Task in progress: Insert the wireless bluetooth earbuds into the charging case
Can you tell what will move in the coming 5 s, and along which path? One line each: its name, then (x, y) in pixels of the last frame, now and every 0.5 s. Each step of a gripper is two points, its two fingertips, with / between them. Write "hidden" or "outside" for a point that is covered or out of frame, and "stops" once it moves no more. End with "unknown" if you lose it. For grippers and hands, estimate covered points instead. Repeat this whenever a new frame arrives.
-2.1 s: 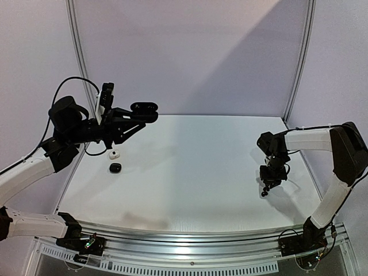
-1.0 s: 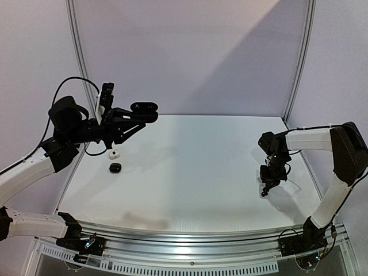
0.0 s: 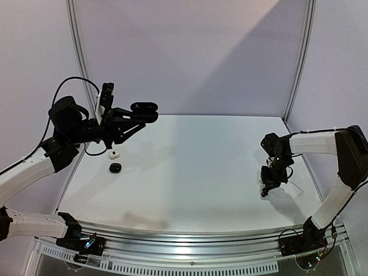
black charging case with open lid: (144, 113) (144, 112) (146, 107) (150, 98) (149, 92) (149, 90) (148, 91) (148, 91) (148, 91) stops
black earbud: (265, 190) hidden hidden (181, 79) (160, 84) (153, 86) (152, 87) (152, 88) (153, 89) (153, 91) (154, 93)
robot's left gripper: (144, 117)/(144, 122) (144, 117)/(144, 122) (144, 110)/(145, 114) (149, 102)/(153, 106) (149, 96)/(153, 101) (148, 95)/(152, 100) (148, 95)/(152, 100) (148, 96)/(152, 100) stops
robot's right gripper: (266, 188)/(268, 189) (266, 182)/(267, 183) (237, 113)/(239, 112) (187, 74)/(189, 73) (155, 79)/(155, 79) (153, 81)/(153, 81) (155, 80)/(155, 80) (155, 81)/(155, 81) (156, 82)/(156, 82) (155, 85)/(155, 85) (153, 90)/(156, 88)

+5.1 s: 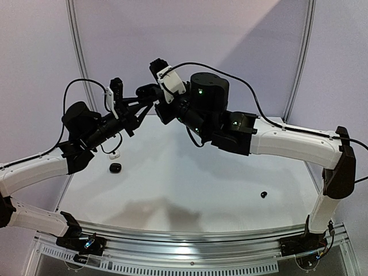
black charging case with open lid: (149, 94) (150, 95) (151, 98) (151, 102) (151, 103) (152, 105) (152, 107) (152, 107) (151, 107) (151, 108) (154, 120)
black earbud: (154, 93) (155, 95) (155, 98) (157, 101) (158, 102) (157, 105) (157, 107) (157, 107) (156, 107) (156, 108) (159, 120)
robot's left gripper: (148, 98)/(152, 102) (149, 100)/(153, 104) (150, 103)/(153, 107) (152, 108)/(154, 111) (152, 108)/(154, 112) (152, 109)/(153, 113) (153, 112)/(154, 116) (153, 113)/(154, 117) (153, 112)/(153, 116) (152, 112)/(152, 116) (155, 124)/(155, 130)
robot's right gripper: (153, 91)/(156, 89) (153, 94)/(158, 90) (155, 96)/(160, 92) (155, 100)/(161, 95) (155, 101)/(161, 95) (154, 103)/(161, 96) (153, 107)/(161, 97) (150, 107)/(161, 95) (148, 106)/(161, 92) (161, 73)/(168, 68) (165, 106)/(168, 100)

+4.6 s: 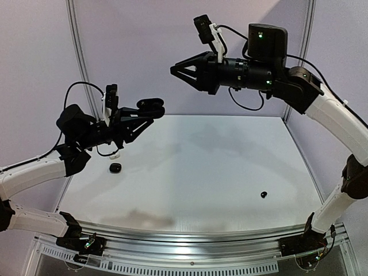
black charging case with open lid: (151, 109) (155, 124) (156, 129) (156, 129) (156, 129) (155, 129) (155, 129) (154, 127) stops
black earbud: (156, 108) (160, 124) (160, 129) (160, 130) (160, 130) (159, 129) stops
robot's left gripper: (152, 114)/(152, 119) (156, 128)/(155, 134) (157, 133)/(156, 140) (157, 133)/(156, 140) (157, 133)/(156, 139) (156, 134)/(155, 140) (156, 133)/(154, 139) (155, 131)/(154, 138) stops
robot's right gripper: (171, 71)/(175, 68) (165, 110)/(168, 105) (158, 125)/(161, 120) (158, 128)/(160, 123) (160, 128)/(162, 125) (158, 126)/(159, 124) (158, 128)/(160, 123) (155, 128)/(159, 119) (154, 105)/(160, 94) (164, 116)/(164, 116) (159, 136)/(159, 136)

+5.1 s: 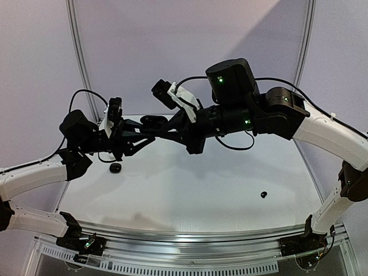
robot's right gripper: (159, 135)/(159, 135) (160, 132)/(160, 132) (162, 129)/(162, 129) (164, 123)/(164, 123) (166, 124)/(166, 124) (161, 120)/(163, 116) (156, 124)/(158, 119) (157, 126)/(160, 121) (158, 125)/(162, 119) (159, 130)/(162, 124) (158, 129)/(162, 123)

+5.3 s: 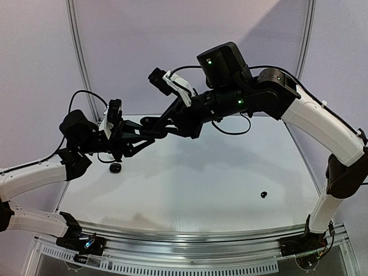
robot's right gripper: (157, 127)/(160, 122) (159, 123)/(159, 122) (159, 127)/(160, 125) (158, 130)/(160, 127) (158, 131)/(159, 128) (158, 133)/(159, 132) (158, 134)/(159, 131) (159, 134)/(161, 130) (159, 133)/(160, 132) (158, 129)/(159, 128) (155, 123)/(156, 122)

